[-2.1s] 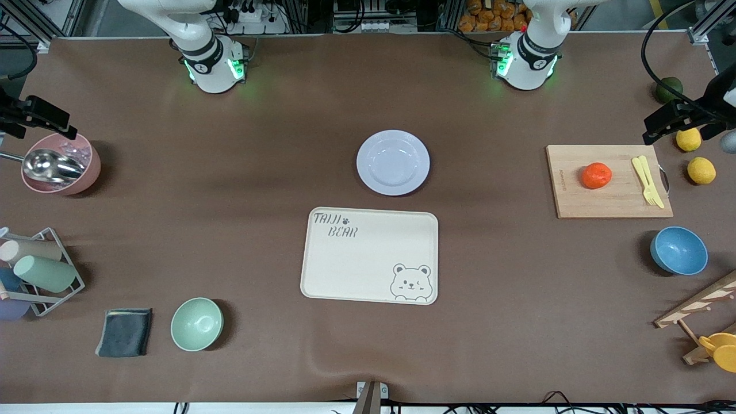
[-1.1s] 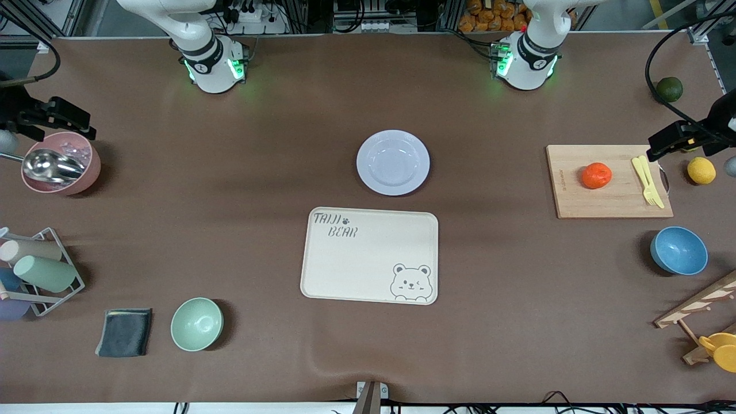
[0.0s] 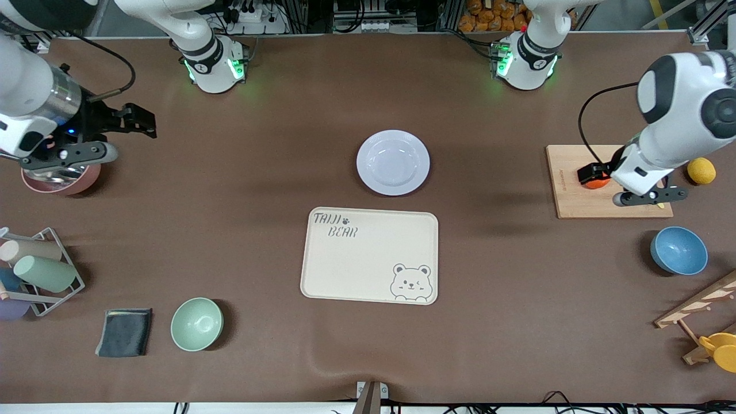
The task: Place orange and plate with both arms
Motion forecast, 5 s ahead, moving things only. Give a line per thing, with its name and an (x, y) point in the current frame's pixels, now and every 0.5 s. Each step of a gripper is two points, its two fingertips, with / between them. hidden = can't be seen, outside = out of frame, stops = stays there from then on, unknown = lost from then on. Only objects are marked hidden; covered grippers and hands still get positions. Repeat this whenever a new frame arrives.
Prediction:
orange: (596, 176) (596, 176) (596, 176) (596, 176) (596, 176) (596, 176) (596, 177) (591, 186) (572, 206) (517, 209) (438, 190)
robot's left gripper: (584, 181)/(620, 177) (580, 180)/(614, 177) (596, 178)/(630, 175) (591, 178)/(623, 174) (587, 178)/(618, 174) (584, 179)/(614, 175) (583, 178)/(612, 175) (589, 185)/(613, 183) (561, 207)/(588, 206) (504, 210)/(532, 205) (428, 191)/(453, 181)
robot's right gripper: (109, 142)/(154, 134) (162, 154)/(202, 142) (199, 173)/(237, 158) (243, 187)/(276, 172) (282, 193)/(311, 180) (281, 182)/(309, 170) stops

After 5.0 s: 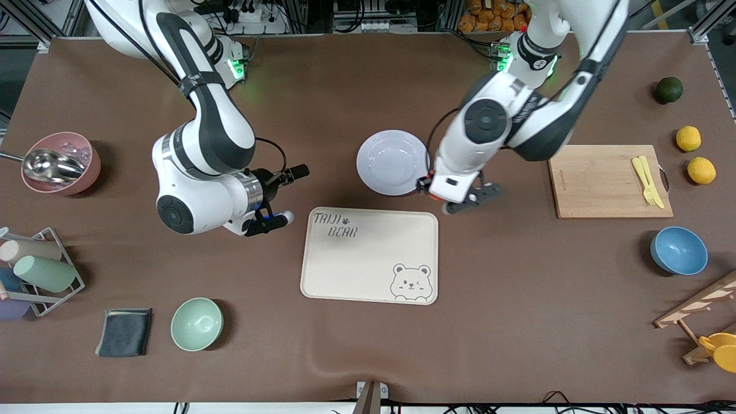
orange: (437, 190) hidden hidden hidden hidden (385, 158) stops
robot's left gripper: (427, 191)/(452, 180) (390, 169)/(410, 156) (375, 163)/(393, 150) (376, 164)/(393, 151) (383, 181)/(405, 163) (403, 199)/(429, 178) (502, 228)/(536, 207) (597, 218)/(639, 199) (639, 193)/(685, 178) (669, 178)/(717, 166) (668, 176)/(715, 163)
robot's right gripper: (278, 180)/(306, 170) (277, 181)/(305, 171) (277, 182)/(305, 172) (281, 178)/(308, 169) (287, 175)/(312, 166) (296, 174)/(318, 165) (314, 167)/(334, 159) (332, 159)/(352, 153) (343, 157)/(363, 152) (350, 153)/(370, 146) (350, 154)/(370, 146)

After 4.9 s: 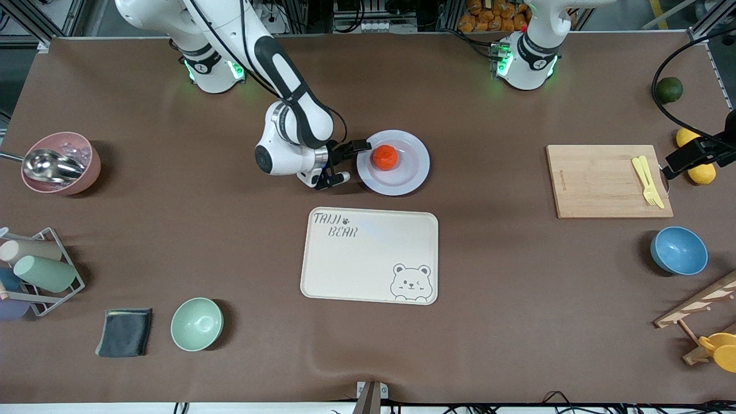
orange: (385, 158) (385, 158) (385, 158) (385, 158) (385, 158) (385, 158) (385, 158) (387, 155) (390, 161) (392, 175) (383, 201)
pale lavender plate: (393, 162) (393, 162) (393, 162) (393, 162) (393, 162) (393, 162) (393, 162) (395, 160) (396, 167) (398, 182) (389, 208)
robot's left gripper: (668, 176)/(715, 164) (669, 174)/(717, 162) (664, 174)/(712, 163) (643, 175)/(690, 164) (638, 174)/(685, 163) (628, 164)/(675, 154) (630, 163)/(677, 153) (624, 162)/(672, 153) stops
robot's right gripper: (350, 154)/(369, 146) (362, 146)/(381, 139) (369, 150)/(386, 144) (366, 156)/(382, 151) (360, 162)/(376, 158) (359, 162)/(374, 159) (361, 161)/(372, 159) (373, 152)/(374, 152) (374, 156)/(376, 155) (377, 171)/(378, 170) (363, 189)/(365, 190)

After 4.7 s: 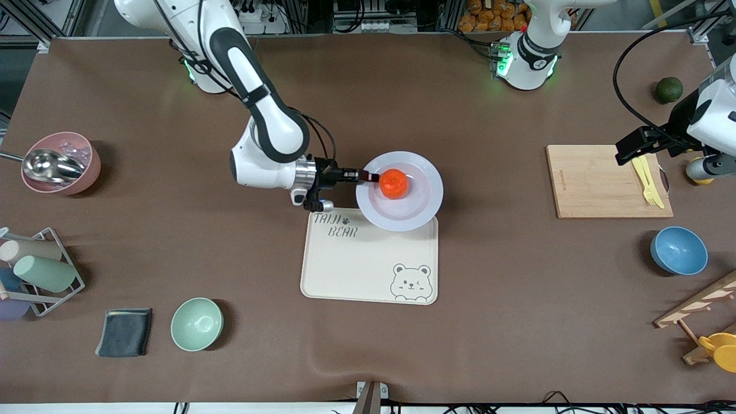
orange: (393, 184) (375, 214) (370, 230) (368, 233) (366, 235) (365, 239) stops
pale lavender plate: (399, 191) (381, 222) (377, 238) (375, 240) (374, 242) (373, 246) (370, 247) stops
robot's left gripper: (620, 161)/(667, 153) (619, 161)/(666, 153) (618, 161)/(666, 153) (616, 161)/(664, 153) (613, 162)/(661, 154) (613, 163)/(660, 155) (599, 169)/(643, 162) (592, 168)/(637, 162) (604, 163)/(650, 156) (612, 160)/(660, 155) (616, 133)/(666, 127)
robot's right gripper: (376, 177)/(378, 177) (355, 206)/(356, 206) (352, 224)/(354, 225) (350, 230)/(352, 231) (349, 232)/(351, 232) (349, 235)/(351, 235) (346, 236)/(353, 237) (337, 239)/(354, 240) (317, 250)/(337, 246) (270, 243)/(293, 234) (191, 231)/(223, 219)

